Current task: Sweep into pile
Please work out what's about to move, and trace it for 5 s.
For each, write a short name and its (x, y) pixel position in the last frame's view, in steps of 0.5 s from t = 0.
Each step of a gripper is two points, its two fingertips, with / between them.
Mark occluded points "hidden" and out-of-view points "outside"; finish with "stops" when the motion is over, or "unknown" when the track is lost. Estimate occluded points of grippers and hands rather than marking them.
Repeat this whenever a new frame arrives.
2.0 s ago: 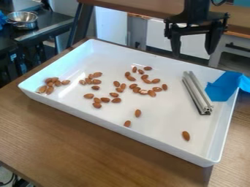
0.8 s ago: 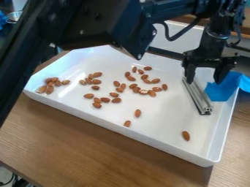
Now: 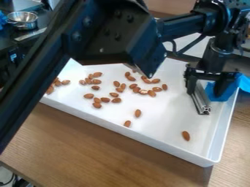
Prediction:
silver aluminium bar: (198, 93) (194, 92) (160, 89) (126, 86) (87, 85) (72, 82) (119, 87) (177, 93) (209, 104) (204, 118) (203, 123)
brown almonds: (110, 88) (109, 88) (105, 89) (98, 89) (74, 90) (64, 90) (65, 89) (66, 88) stops
black robot gripper: (190, 94)/(217, 97) (185, 96)/(200, 94) (153, 92)/(167, 91) (119, 90)/(133, 89) (79, 88)/(95, 88) (66, 87)/(82, 85) (112, 91)/(129, 89) (168, 96)/(187, 95) (200, 105)/(220, 104) (196, 119)/(214, 121) (194, 123)/(212, 126)

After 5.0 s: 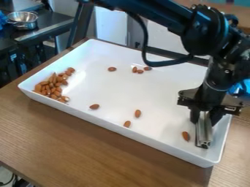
silver aluminium bar: (203, 123) (178, 121) (148, 115) (120, 106) (89, 93) (69, 87) (97, 82) (126, 76) (133, 77) (141, 77) (142, 76)
brown almonds: (66, 87) (66, 87) (65, 87) (63, 86) (61, 85) (57, 85) stops
black robot gripper: (194, 123)/(212, 126) (169, 120)/(186, 124) (140, 114)/(157, 119) (114, 104)/(129, 110) (84, 90)/(98, 96) (64, 85)/(78, 91) (90, 82)/(104, 87) (119, 79)/(133, 82) (126, 80)/(140, 83) (134, 81)/(147, 83) (135, 81)/(148, 82)

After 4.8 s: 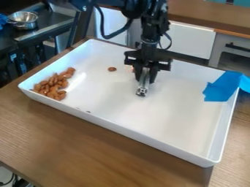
silver aluminium bar: (145, 77) (136, 75) (121, 67) (117, 65) (114, 67) (105, 72) (95, 78) (94, 80) (99, 80) (101, 81) (94, 83)
brown almonds: (58, 84) (58, 83) (57, 82) (57, 82) (56, 83) (55, 88) (53, 94) stops
white plastic tray: (134, 98) (133, 97) (133, 96) (133, 96) (133, 97) (134, 101) (135, 105) stops
black robot gripper: (139, 81)/(151, 83) (130, 80)/(143, 81) (115, 71)/(127, 69) (111, 69)/(122, 65) (107, 71)/(118, 66) (97, 77)/(109, 71) (88, 82)/(99, 77) (86, 84)/(98, 78) (90, 84)/(102, 78) (92, 85)/(103, 78) (86, 88)/(97, 80)

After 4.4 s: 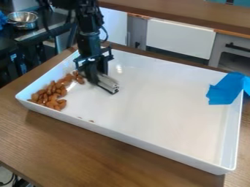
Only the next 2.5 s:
silver aluminium bar: (102, 80) (96, 83) (89, 85) (83, 87) (97, 95) (112, 102)
brown almonds: (55, 92) (53, 93) (52, 95) (51, 96) (52, 95) (54, 95)
black robot gripper: (94, 84)/(105, 77) (87, 87)/(98, 80) (80, 90)/(92, 82) (74, 92)/(85, 85) (89, 99)/(103, 94) (105, 106)/(121, 103)

